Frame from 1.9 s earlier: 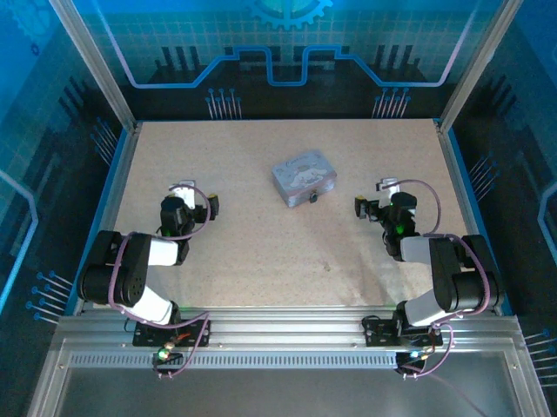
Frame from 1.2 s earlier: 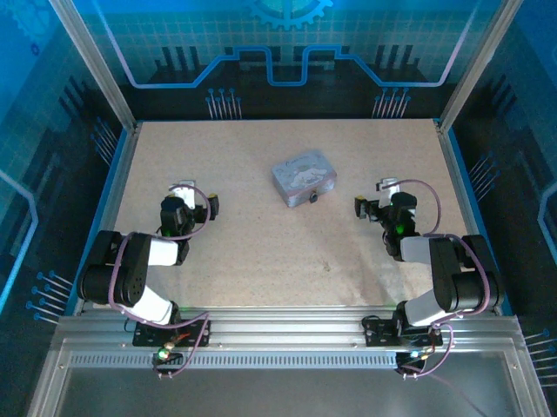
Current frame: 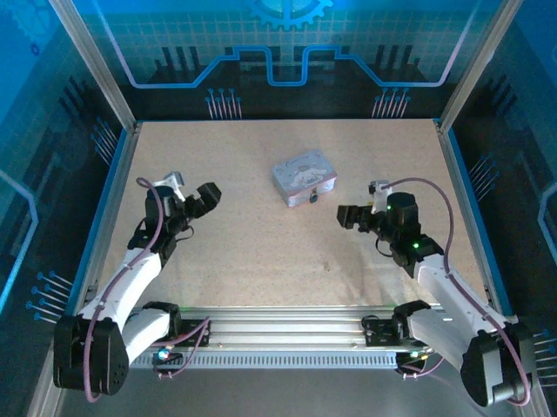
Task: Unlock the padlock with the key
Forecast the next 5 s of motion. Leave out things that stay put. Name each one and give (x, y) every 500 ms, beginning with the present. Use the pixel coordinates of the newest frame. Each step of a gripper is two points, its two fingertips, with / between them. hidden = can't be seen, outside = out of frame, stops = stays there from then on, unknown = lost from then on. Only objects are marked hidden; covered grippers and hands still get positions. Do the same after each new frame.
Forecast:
small metal key: (326, 266) (326, 266) hidden hidden hidden hidden hidden (297, 236) (289, 235) stops
robot's left gripper: (194, 200)/(216, 188) (231, 224)/(250, 212) (235, 227)/(253, 215) (236, 227)/(253, 215) (236, 227)/(253, 215) (235, 228)/(253, 216) (244, 222)/(258, 215) (277, 222)/(281, 225) (286, 226)/(288, 229) stops
robot's right gripper: (341, 207)/(367, 204) (327, 249)/(343, 250) (326, 264)/(337, 265) (326, 266)/(333, 267) (324, 268)/(330, 268) (325, 266)/(326, 266) (320, 256)/(320, 255) (298, 236)/(299, 236) (291, 236)/(291, 236) (289, 235)/(289, 235) (287, 234)/(289, 232)

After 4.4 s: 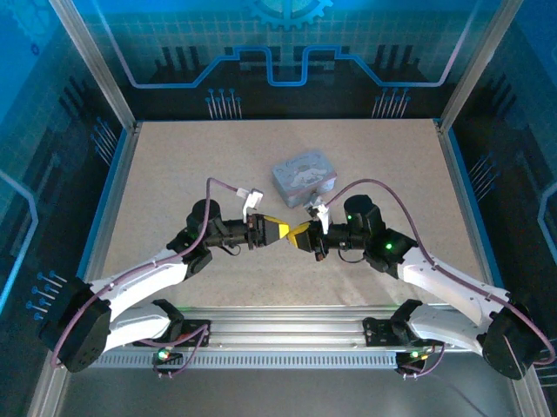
small metal key: (287, 235) (285, 234) (284, 234) (284, 234) (284, 234) (293, 235) (307, 236) (318, 236) stops
robot's left gripper: (288, 226)/(289, 228) (288, 226)/(288, 226) (288, 225)/(288, 225) (288, 225)/(288, 225) (287, 225)/(287, 225) (278, 214)/(289, 220) (259, 197)/(285, 189) (273, 198)/(299, 187) (273, 200)/(296, 187) (274, 200)/(295, 188) (266, 206)/(287, 194)
robot's right gripper: (290, 236)/(290, 235) (288, 233)/(288, 232) (285, 236)/(288, 231) (285, 239)/(287, 235) (288, 237)/(288, 237) (297, 237)/(297, 237) (315, 238)/(316, 238) (320, 242)/(321, 242) stops

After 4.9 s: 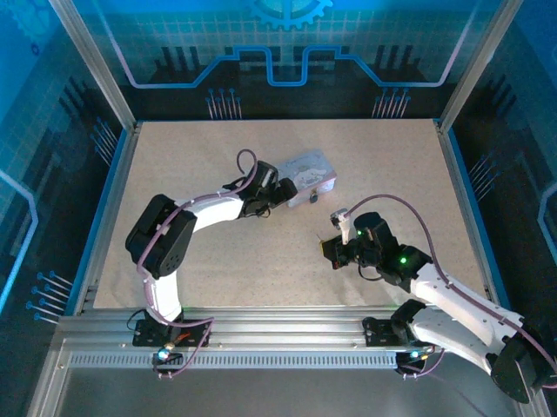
small metal key: (319, 238) (319, 238) (316, 231) (313, 224) (298, 196) (290, 183) (289, 184) (284, 192) (281, 198) stops
light blue tin box: (305, 178) (300, 183) (292, 186) (284, 188) (284, 189) (284, 189) (283, 190) (279, 196) (275, 203) stops
small dark padlock: (313, 197) (303, 205) (289, 207) (276, 209) (275, 209) (275, 209) (275, 211) (271, 218) (267, 223) stops
robot's left gripper: (269, 205)/(290, 192) (254, 207)/(275, 194) (236, 203)/(258, 190) (226, 197)/(251, 187) (239, 209)/(262, 206) (241, 185)/(265, 180) (243, 193)/(264, 189) (239, 203)/(259, 198) (228, 204)/(252, 199) (229, 217)/(253, 216) (245, 229)/(268, 232)
robot's right gripper: (322, 245)/(322, 245) (322, 244)/(322, 244) (323, 242)/(323, 242) (316, 230)/(316, 230) (298, 197)/(298, 197) (291, 190)/(292, 190) (292, 191)/(292, 191) (287, 200)/(287, 200) (283, 207)/(283, 207) stops

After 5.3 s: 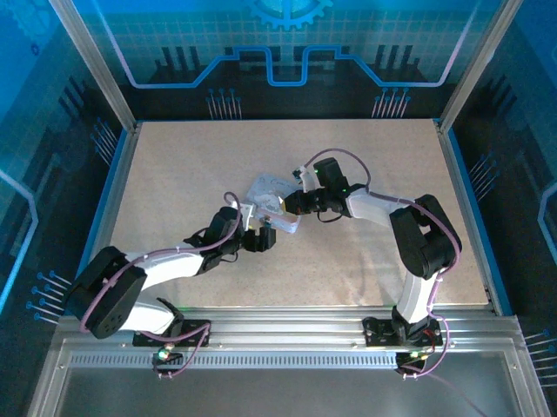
small metal key: (280, 199) (280, 199) (280, 199) (280, 199) (280, 199) (280, 199) (280, 199) (280, 199) (283, 197) (290, 199) (302, 223)
robot's left gripper: (252, 228)/(273, 233) (256, 228)/(275, 235) (260, 223)/(277, 230) (262, 223)/(275, 227) (263, 223)/(274, 227) (264, 223)/(275, 228) (269, 227)/(277, 230) (270, 227)/(276, 230) (274, 232)/(280, 233) stops
robot's right gripper: (284, 207)/(284, 207) (284, 207)/(284, 207) (284, 207)/(284, 207) (284, 207)/(284, 207) (284, 207)/(284, 207) (284, 207)/(284, 207) (284, 207)/(284, 207) (284, 207)/(284, 207) (285, 206)/(286, 206) (293, 203)/(293, 203) (303, 232)/(304, 232)

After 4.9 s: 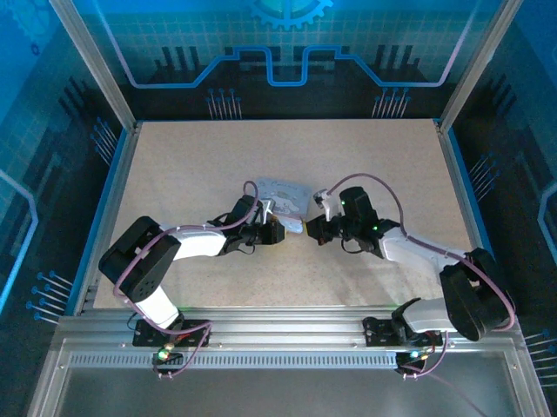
small metal key: (302, 222) (301, 230) (293, 214) (288, 205) (289, 204) (294, 231) (292, 242) (290, 240) stops
robot's right gripper: (304, 226)/(305, 226) (303, 235)/(303, 235) (289, 204)/(289, 204) (292, 209)/(292, 209) (292, 209)/(292, 209) (299, 233)/(299, 232) (295, 247)/(295, 246) (291, 243)/(291, 243) stops

